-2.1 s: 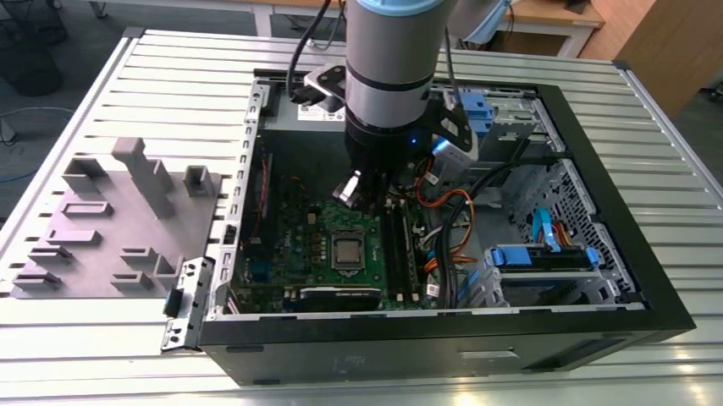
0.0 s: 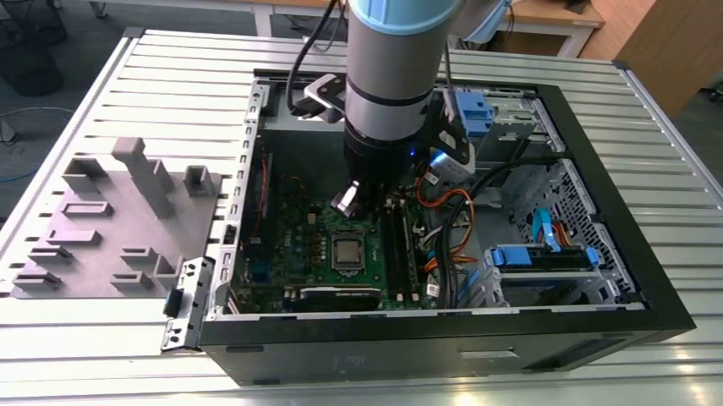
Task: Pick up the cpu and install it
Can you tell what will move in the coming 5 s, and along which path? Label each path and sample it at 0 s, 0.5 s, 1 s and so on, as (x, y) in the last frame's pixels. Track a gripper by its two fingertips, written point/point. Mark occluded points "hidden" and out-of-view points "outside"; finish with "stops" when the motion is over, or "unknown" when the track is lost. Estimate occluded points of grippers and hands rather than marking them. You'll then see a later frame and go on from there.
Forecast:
gripper: (374, 223)/(374, 223) (374, 225)/(374, 225) (374, 228)/(374, 228) (373, 230)/(373, 231) (371, 232)/(371, 232) (371, 234)/(370, 235) (370, 238)/(370, 238) (370, 241)/(370, 241) (370, 241)/(370, 241) (370, 243)/(370, 243) (370, 247)/(369, 247)

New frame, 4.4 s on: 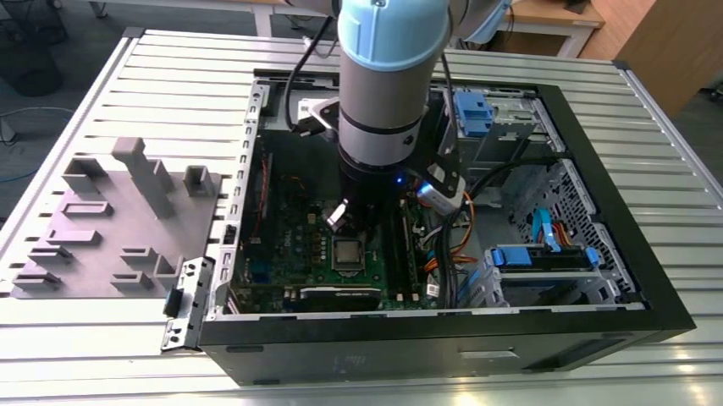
metal CPU socket lever: (366, 231) (366, 233) (366, 235) (366, 237) (366, 239) (366, 241) (367, 243) (367, 246) stops
gripper: (370, 243)/(370, 243) (370, 246)/(370, 246) (369, 250)/(369, 250) (370, 251)/(369, 251) (370, 254)/(370, 255) (372, 256)/(372, 257) (373, 257)/(373, 257) (373, 261)/(373, 262) stops

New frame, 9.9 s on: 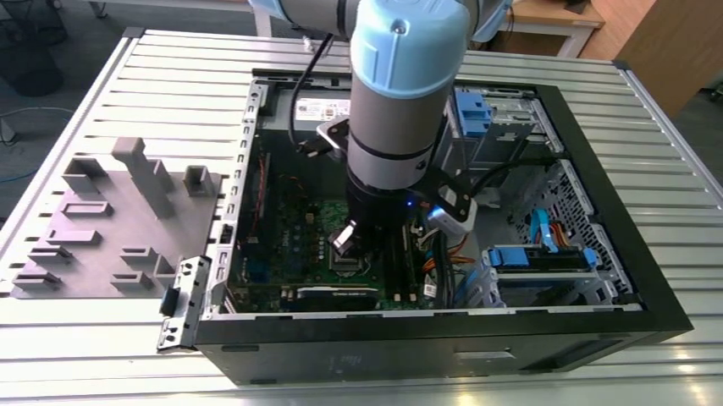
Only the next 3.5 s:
gripper: (377, 260)/(376, 261) (378, 254)/(378, 254) (378, 253)/(378, 253) (375, 251)/(374, 251) (365, 249)/(364, 249) stops

